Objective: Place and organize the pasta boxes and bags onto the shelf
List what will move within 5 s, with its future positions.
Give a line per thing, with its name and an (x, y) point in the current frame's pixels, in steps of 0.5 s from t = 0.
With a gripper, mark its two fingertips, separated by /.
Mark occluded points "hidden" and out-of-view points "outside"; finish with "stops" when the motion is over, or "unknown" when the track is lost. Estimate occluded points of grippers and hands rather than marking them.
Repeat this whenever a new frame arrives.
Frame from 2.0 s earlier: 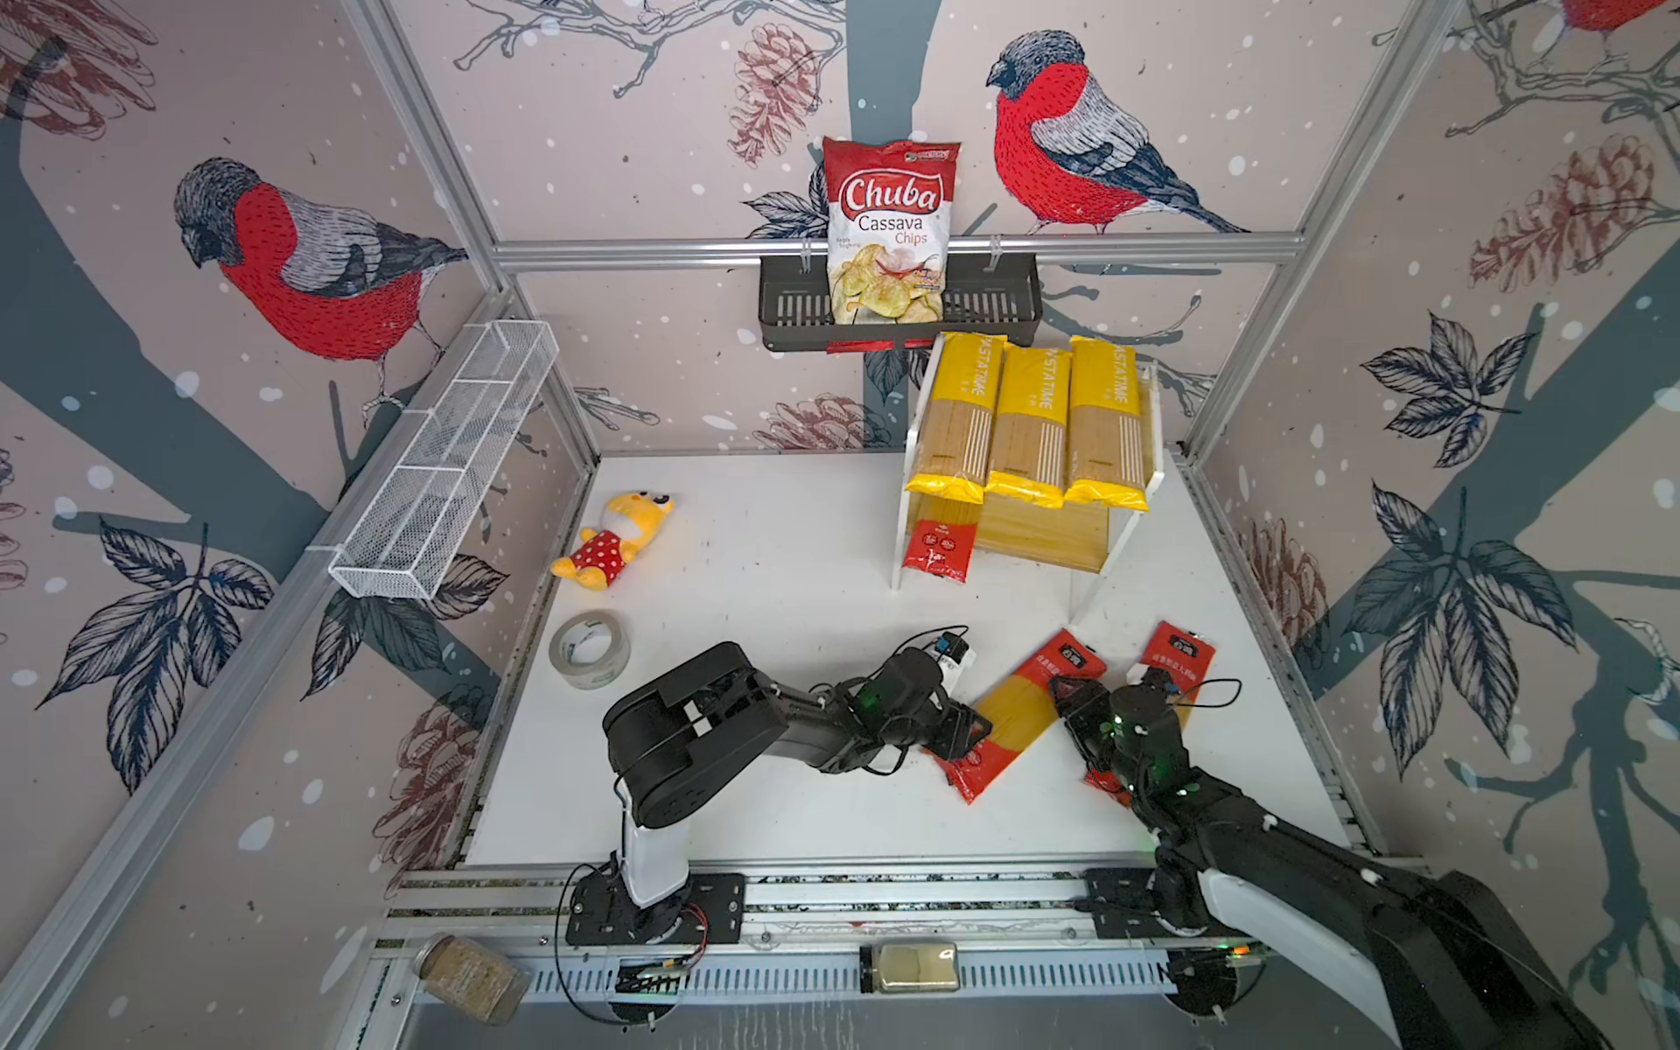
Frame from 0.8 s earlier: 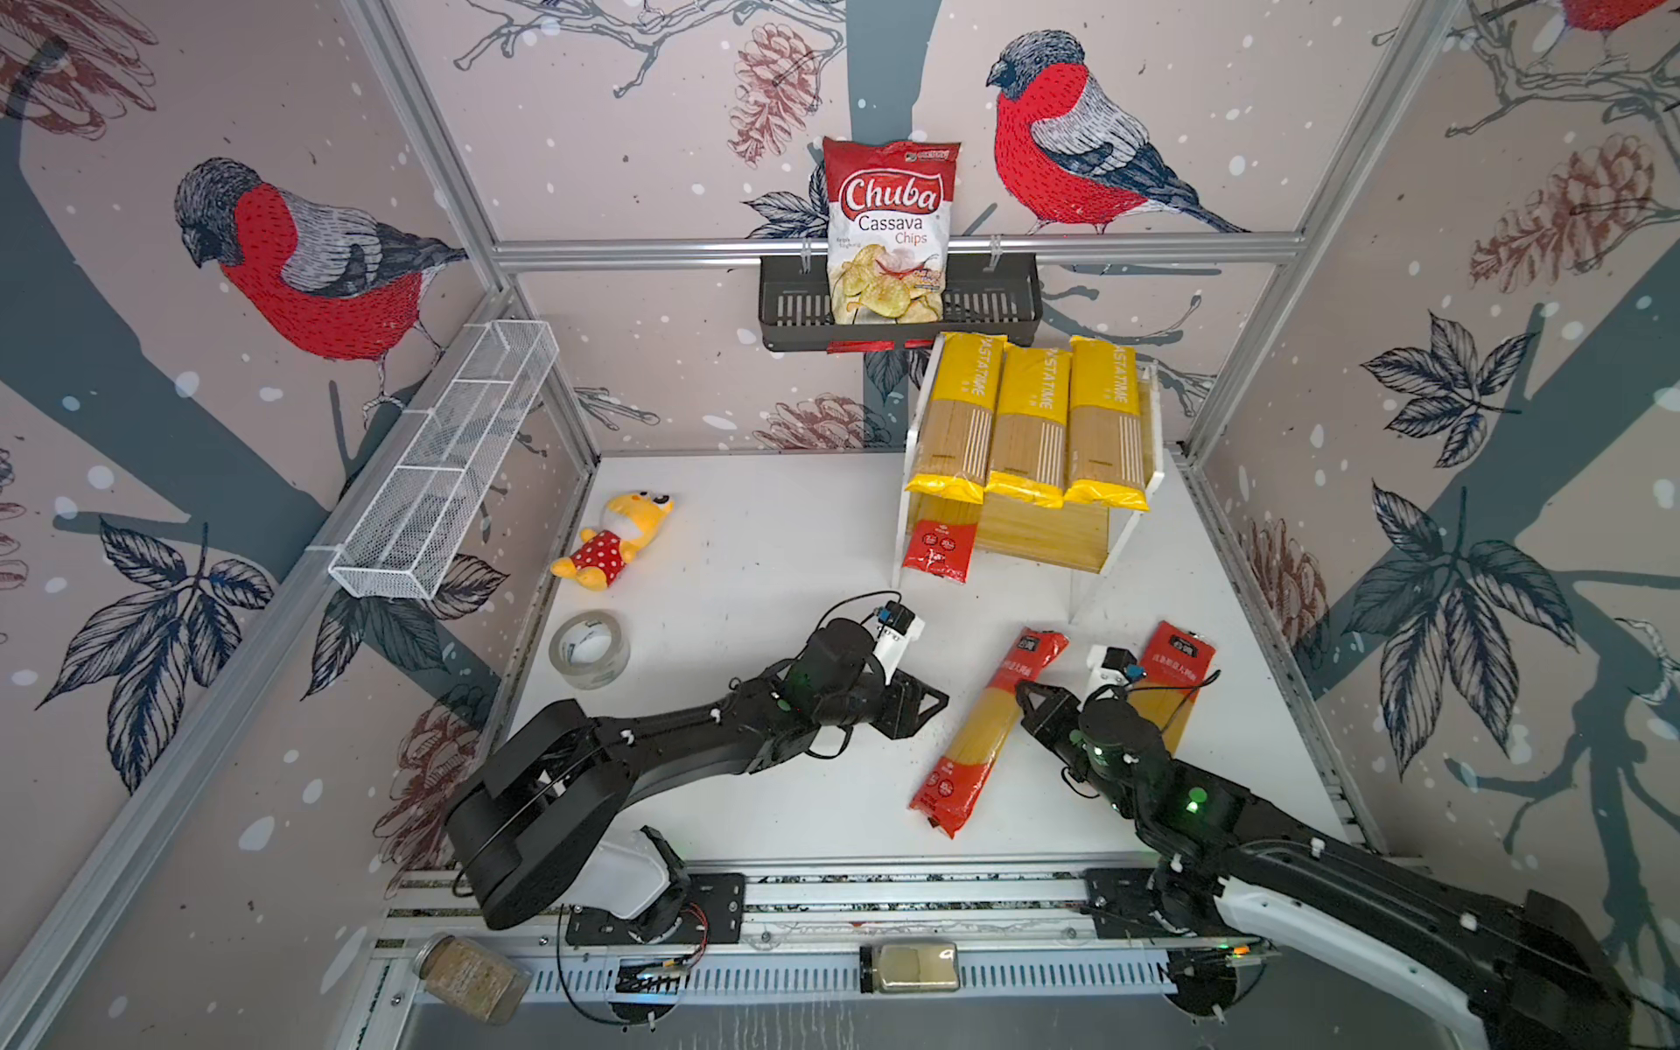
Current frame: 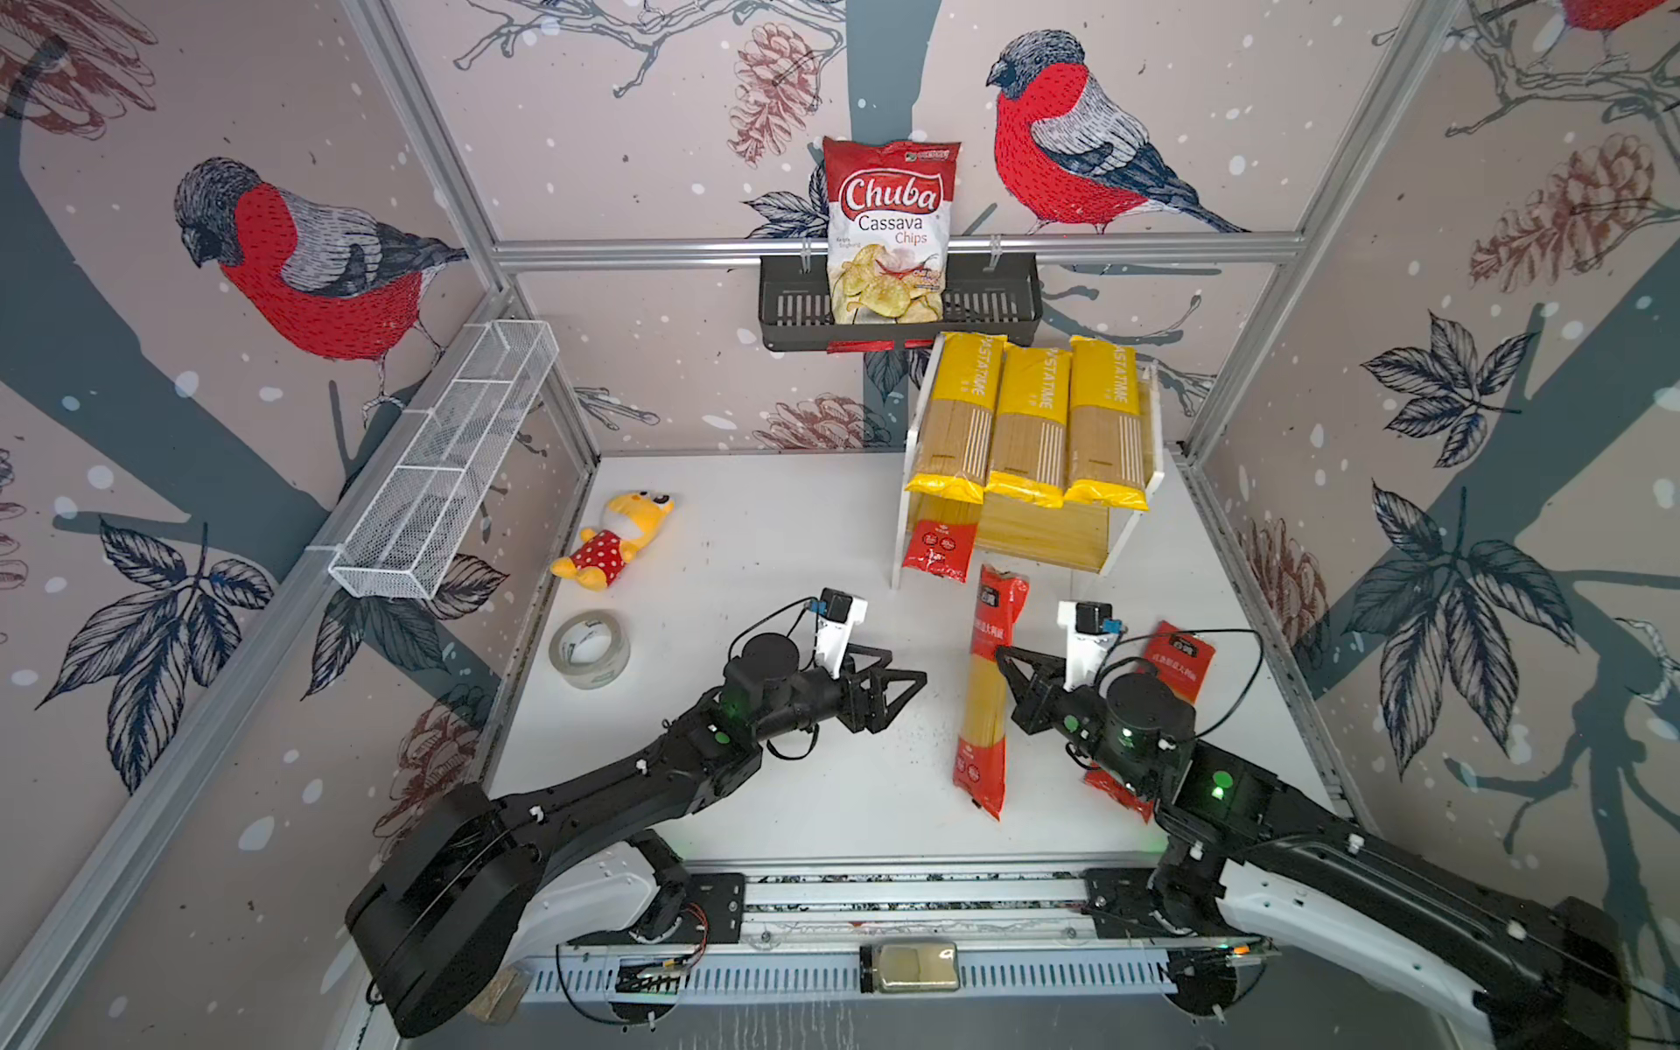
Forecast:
red spaghetti bag: (987, 693) (955, 686) (923, 679) (918, 678) (916, 663) (920, 640) (933, 639) (959, 626) (1003, 589) (1030, 532) (1016, 510)
robot's left gripper: (893, 656)/(924, 677) (903, 653)/(929, 678) (918, 656)/(930, 689) (925, 672)/(929, 683) (916, 653)/(920, 655) (927, 633)/(932, 632) (926, 623)/(934, 620) (927, 617)/(937, 614) (921, 620)/(932, 619) (908, 633)/(921, 633) (909, 643)/(924, 641)
robot's right gripper: (996, 649)/(998, 649) (948, 638)/(949, 637) (926, 638)/(927, 637) (931, 639)/(932, 636) (951, 678)/(968, 666) (945, 702)/(959, 695) (941, 701)/(949, 696) (963, 688)/(966, 687) (1008, 637)/(1012, 640) (1010, 580)/(1016, 585) (1004, 561)/(1013, 569)

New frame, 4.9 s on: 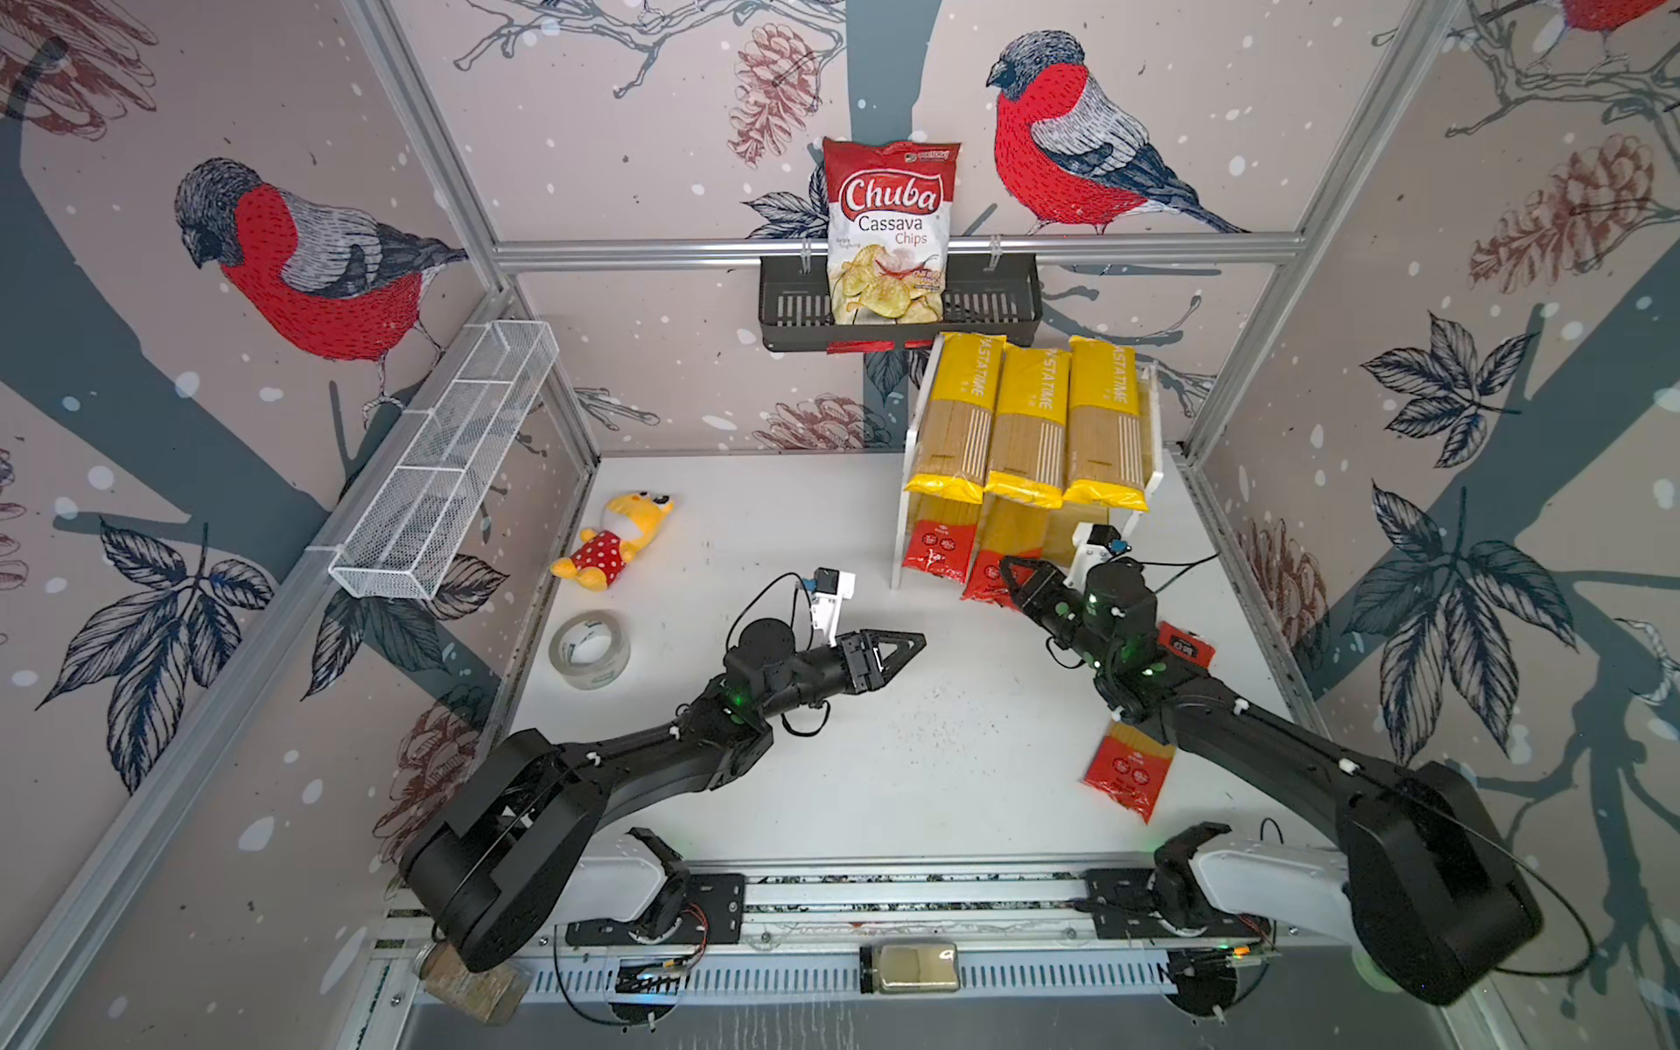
robot's left gripper: (909, 642)/(923, 640) (908, 645)/(923, 643) (908, 646)/(922, 645) (906, 649)/(921, 647) (907, 649)/(921, 647) (913, 653)/(927, 650) (916, 658)/(931, 656) (920, 660)/(936, 659) (916, 657)/(935, 659) (936, 688)/(962, 698) (955, 699)/(984, 713)
robot's right gripper: (1004, 560)/(1012, 567) (1006, 571)/(1022, 589) (1007, 598)/(1018, 617) (1004, 580)/(1011, 597) (1008, 578)/(1011, 583) (1003, 571)/(1008, 576) (992, 587)/(1005, 603) (1006, 574)/(1013, 582) (993, 605)/(1012, 624) (1050, 677)/(1089, 707) (1121, 711)/(1161, 753)

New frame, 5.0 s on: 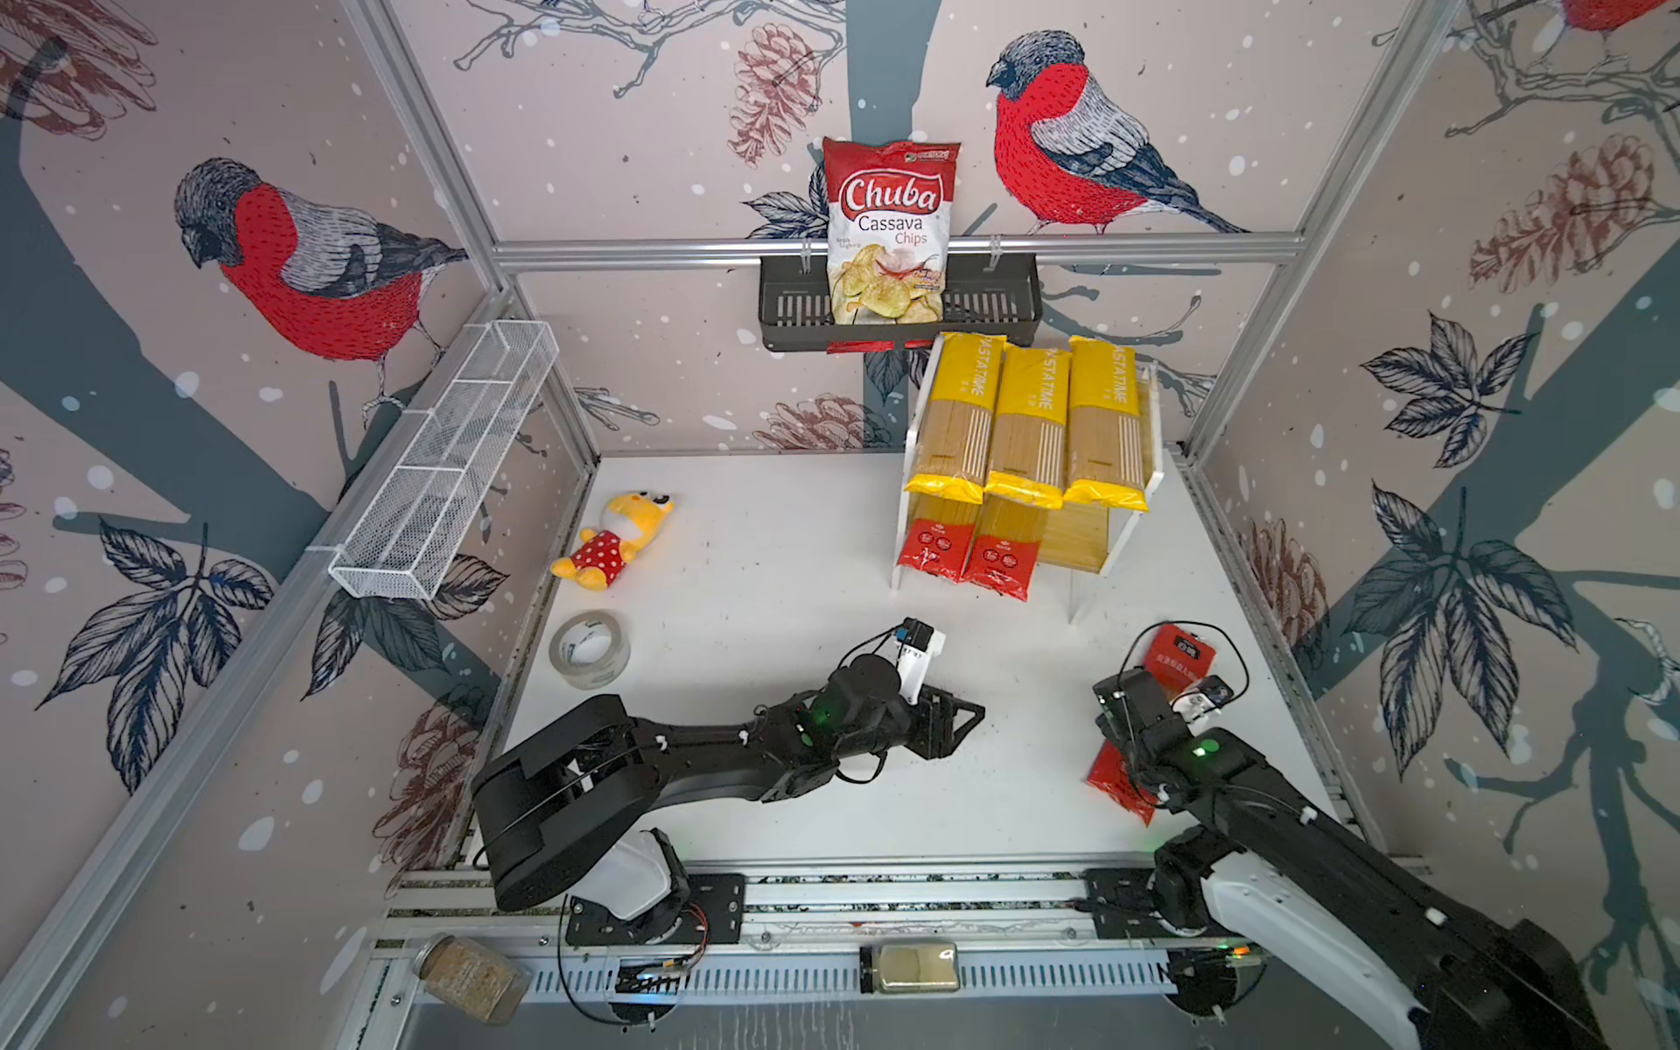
red spaghetti bag: (1150, 717) (1121, 709) (1018, 703) stops
robot's left gripper: (955, 699)/(984, 713) (934, 691)/(964, 704) (900, 667)/(931, 678) (961, 685)/(993, 707) (969, 702)/(1000, 724) (982, 704)/(1008, 723) (983, 710)/(1010, 730) (978, 696)/(1005, 721) (970, 702)/(997, 728) (978, 706)/(1004, 724) (985, 709)/(1002, 722)
robot's right gripper: (1121, 711)/(1161, 753) (1062, 707)/(1099, 741) (947, 708)/(986, 733) (1054, 684)/(1088, 724) (1078, 682)/(1102, 722) (1067, 669)/(1081, 695) (1073, 682)/(1076, 687) (1084, 652)/(1084, 653) (1081, 674)/(1102, 701) (1069, 670)/(1091, 703) (1059, 671)/(1068, 686)

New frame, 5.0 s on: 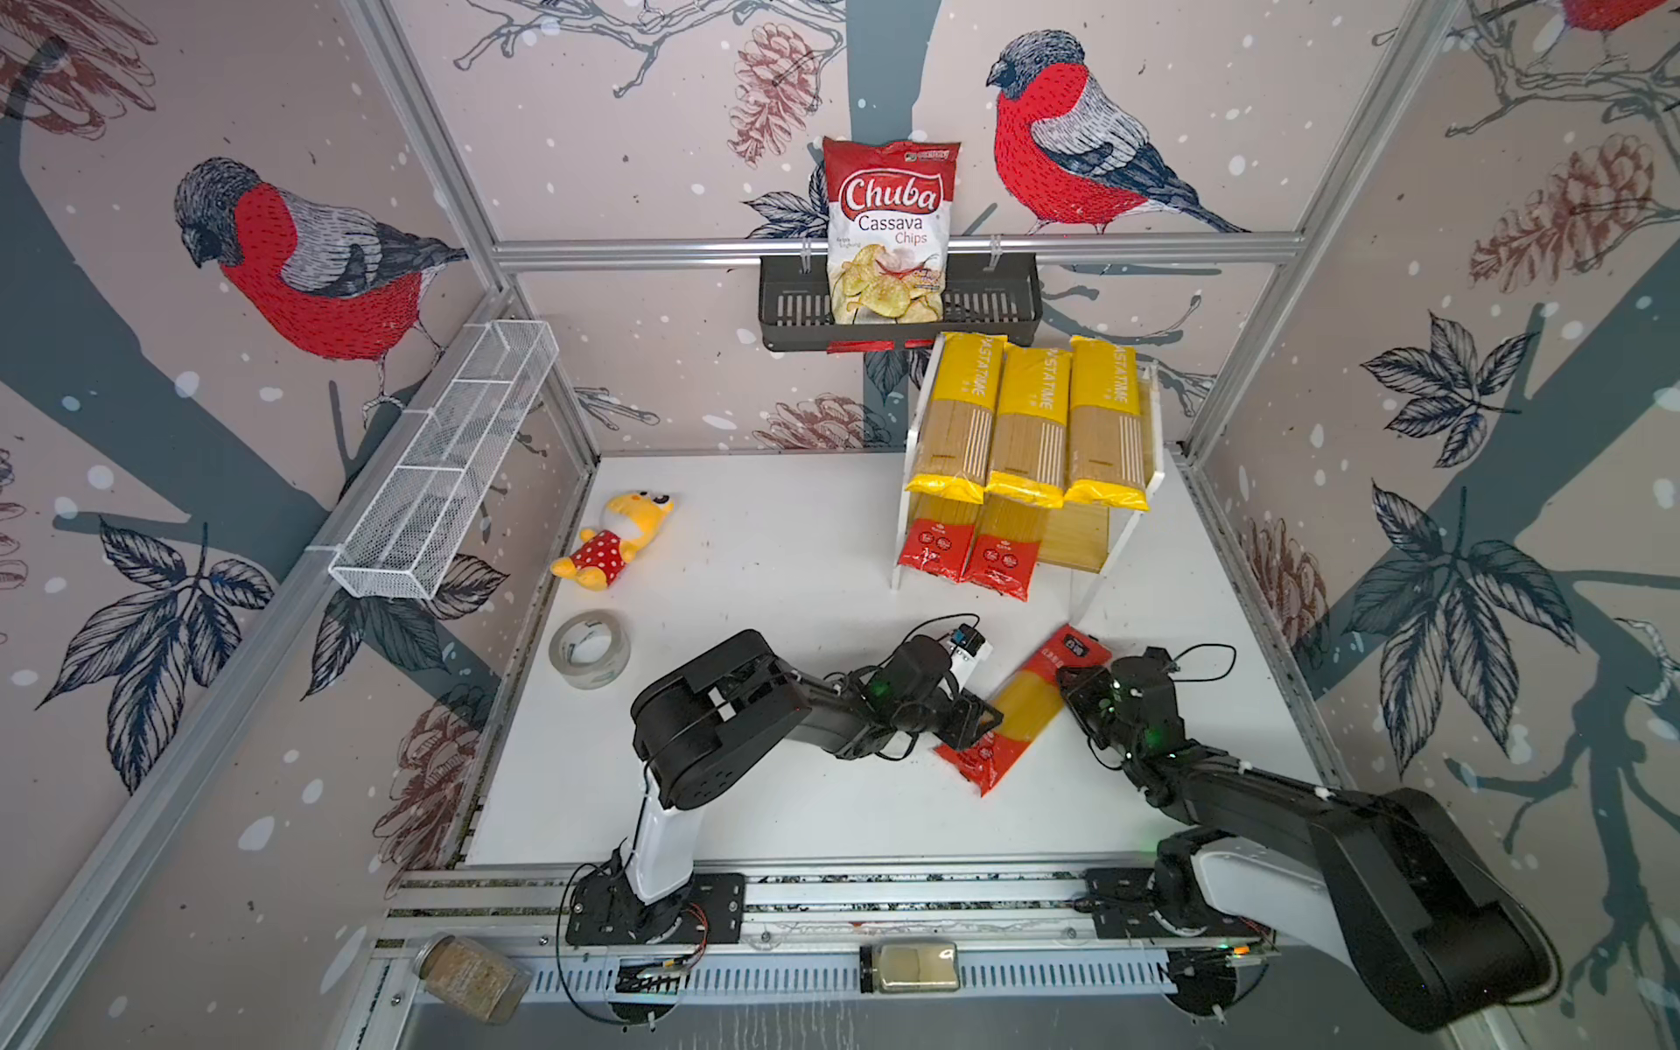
red spaghetti bag: (1021, 709) (1026, 715) (1042, 710) (1047, 684) (1017, 676) (993, 668) (981, 641) (982, 609) (991, 601) (1002, 591) (1042, 558)
robot's left gripper: (984, 709)/(1001, 722) (978, 696)/(1001, 715) (961, 674)/(986, 699) (962, 659)/(991, 695) (993, 667)/(1008, 693) (999, 681)/(1004, 688) (983, 639)/(989, 641) (987, 614)/(993, 613) (988, 603)/(995, 602) (1007, 596)/(1013, 594) (1011, 573)/(1026, 566)
robot's right gripper: (1059, 672)/(1068, 686) (1064, 673)/(1067, 679) (1071, 665)/(1074, 669) (1074, 632)/(1078, 633) (1022, 612)/(1024, 611) (1018, 615)/(1021, 613) (1024, 631)/(1037, 633) (981, 685)/(1000, 689) (981, 695)/(994, 701) (995, 668)/(1001, 676) (1027, 641)/(1027, 645)

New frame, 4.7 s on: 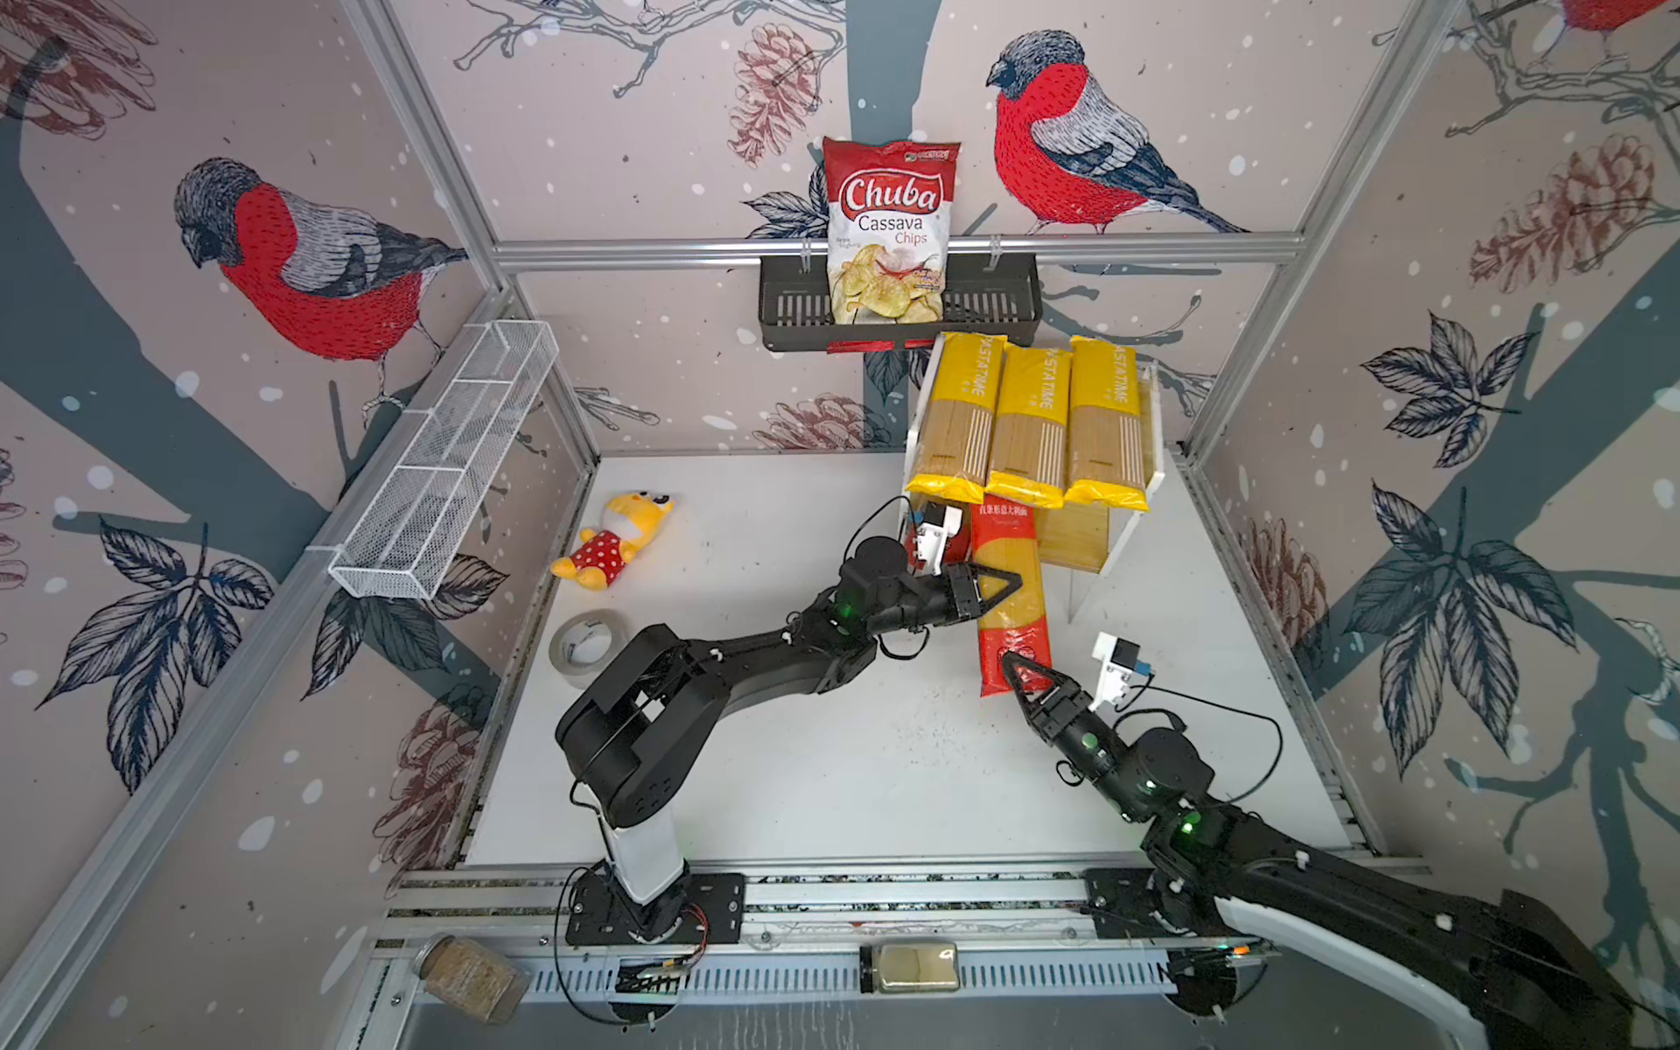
red spaghetti bag: (1011, 577) (1058, 548) (1081, 522) (1069, 507) stops
robot's left gripper: (1014, 584)/(1022, 581) (1007, 569)/(1023, 561) (960, 615)/(977, 613) (942, 627)/(961, 626) (929, 630)/(950, 631) (919, 632)/(941, 634) (882, 628)/(911, 635) (750, 625)/(801, 630) (596, 658)/(653, 625) (585, 652)/(641, 614) (605, 637)/(663, 612)
robot's right gripper: (1005, 656)/(1007, 661) (1045, 627)/(1046, 631) (1062, 584)/(1065, 591) (1051, 559)/(1056, 569) (1060, 581)/(1069, 605) (1065, 592)/(1072, 609) (1065, 580)/(1076, 597) (1063, 614)/(1099, 636) (1172, 596)/(1224, 629) (1194, 616)/(1242, 651) (1197, 613)/(1244, 646)

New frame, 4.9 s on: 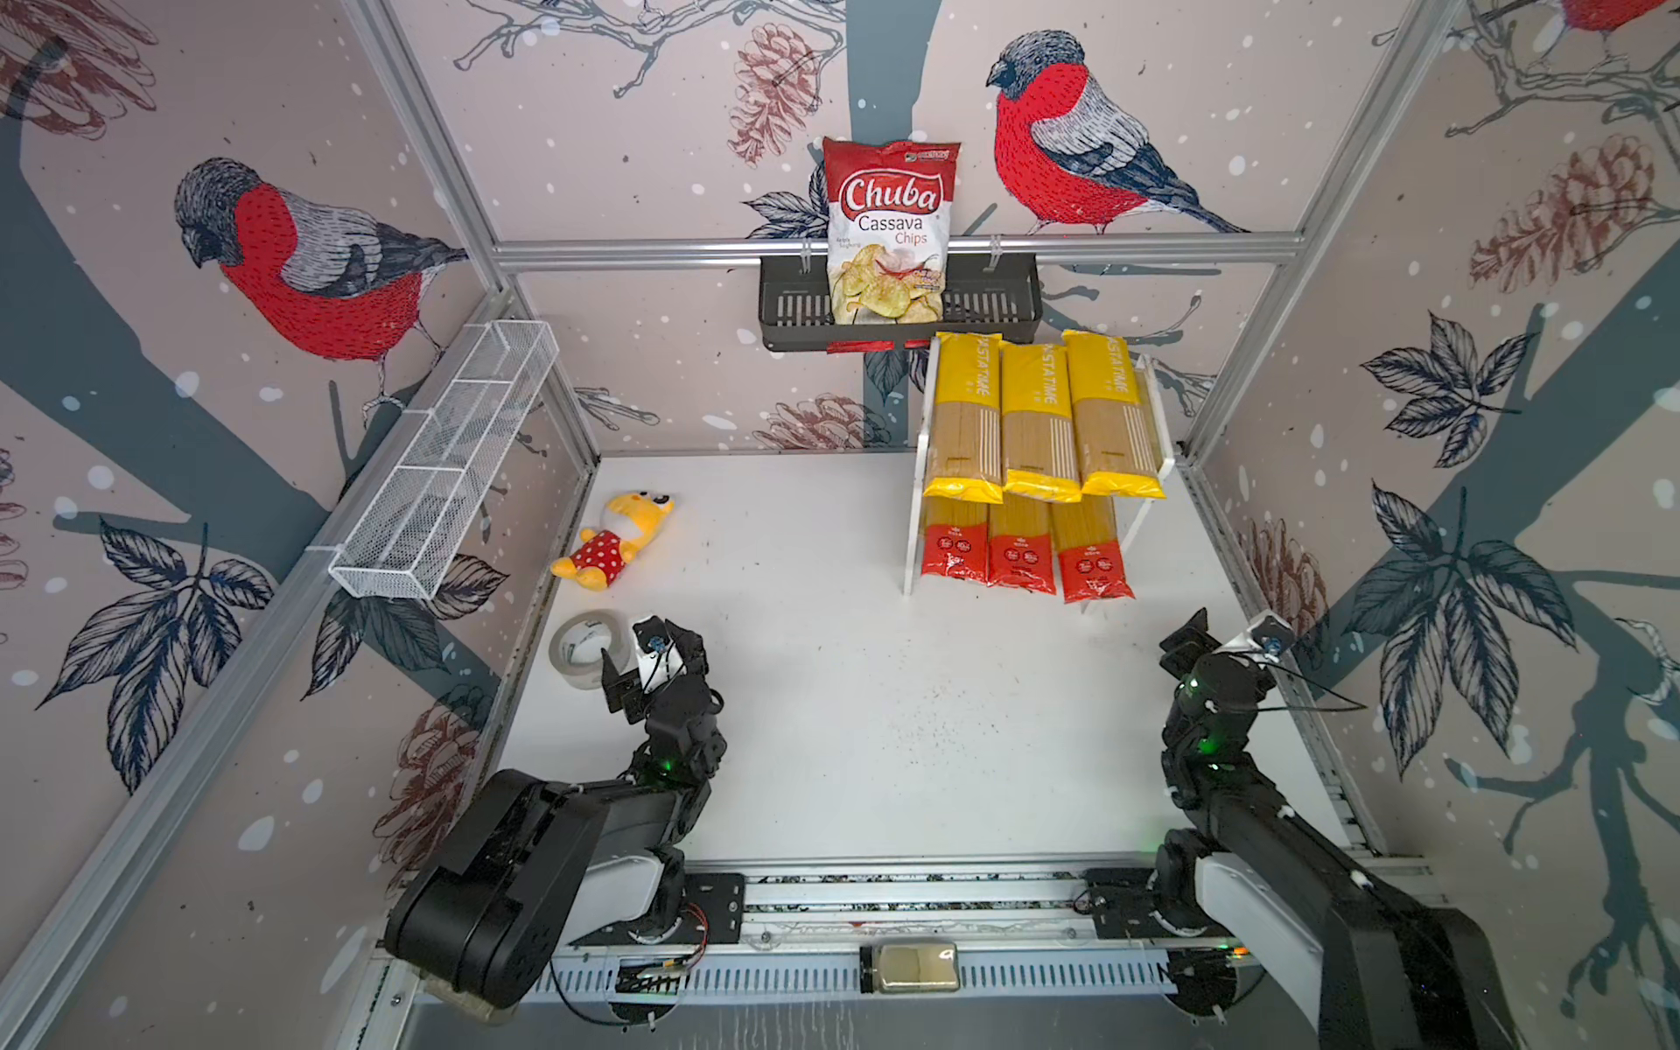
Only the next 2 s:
robot's left gripper: (605, 650)/(663, 624) (629, 626)/(695, 610) (622, 600)/(687, 582) stops
robot's right gripper: (1202, 612)/(1249, 647) (1168, 597)/(1216, 623) (1147, 582)/(1212, 610) stops

